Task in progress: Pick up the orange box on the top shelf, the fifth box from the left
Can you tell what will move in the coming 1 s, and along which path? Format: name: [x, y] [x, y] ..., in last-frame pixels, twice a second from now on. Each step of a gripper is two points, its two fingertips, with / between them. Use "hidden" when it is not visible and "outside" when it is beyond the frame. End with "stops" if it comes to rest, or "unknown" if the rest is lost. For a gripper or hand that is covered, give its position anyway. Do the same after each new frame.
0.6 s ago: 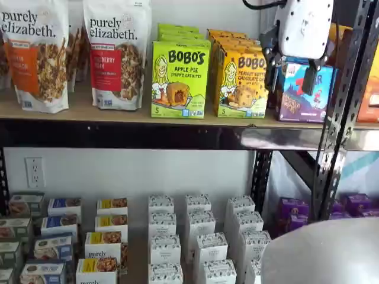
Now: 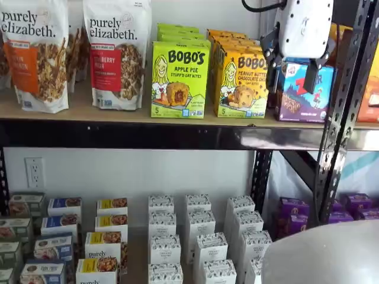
robot gripper: [270, 89]/[309, 93] [262, 82]/[301, 85] [248, 72]/[284, 78]

